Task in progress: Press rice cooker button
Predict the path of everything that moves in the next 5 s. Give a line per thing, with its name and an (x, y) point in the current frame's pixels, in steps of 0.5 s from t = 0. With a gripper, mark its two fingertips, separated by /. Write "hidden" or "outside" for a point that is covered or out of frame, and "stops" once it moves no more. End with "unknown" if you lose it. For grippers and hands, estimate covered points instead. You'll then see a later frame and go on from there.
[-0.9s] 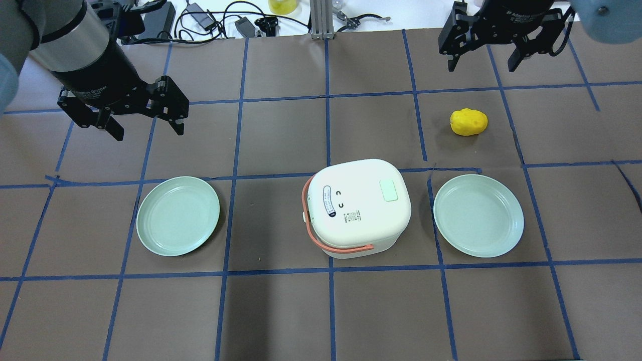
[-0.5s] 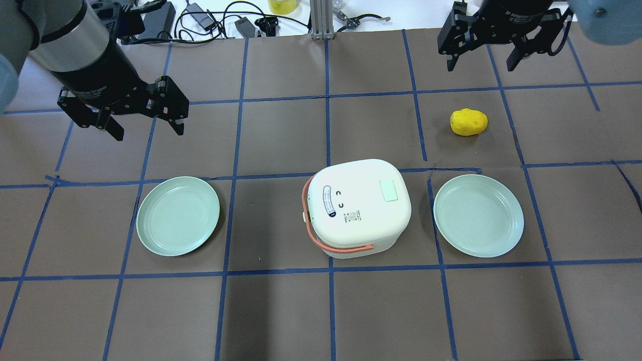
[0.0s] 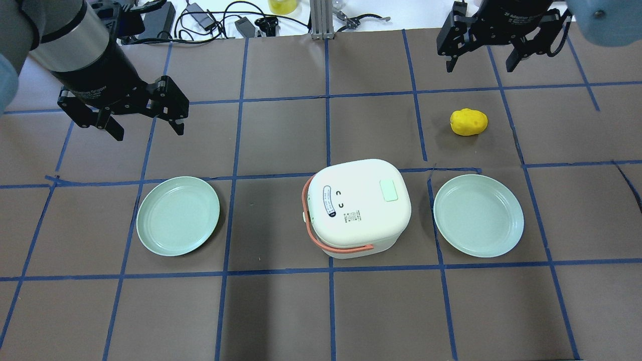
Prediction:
robot's right gripper: (452, 67)/(507, 67) (453, 74)/(498, 74) (456, 84)/(474, 85) (439, 108)/(444, 108) (398, 159)/(399, 159) (386, 188)/(387, 188) (391, 193)/(391, 193) (392, 191)/(393, 191) (388, 150)/(421, 151) (431, 85)/(485, 90) (448, 72)/(503, 76)

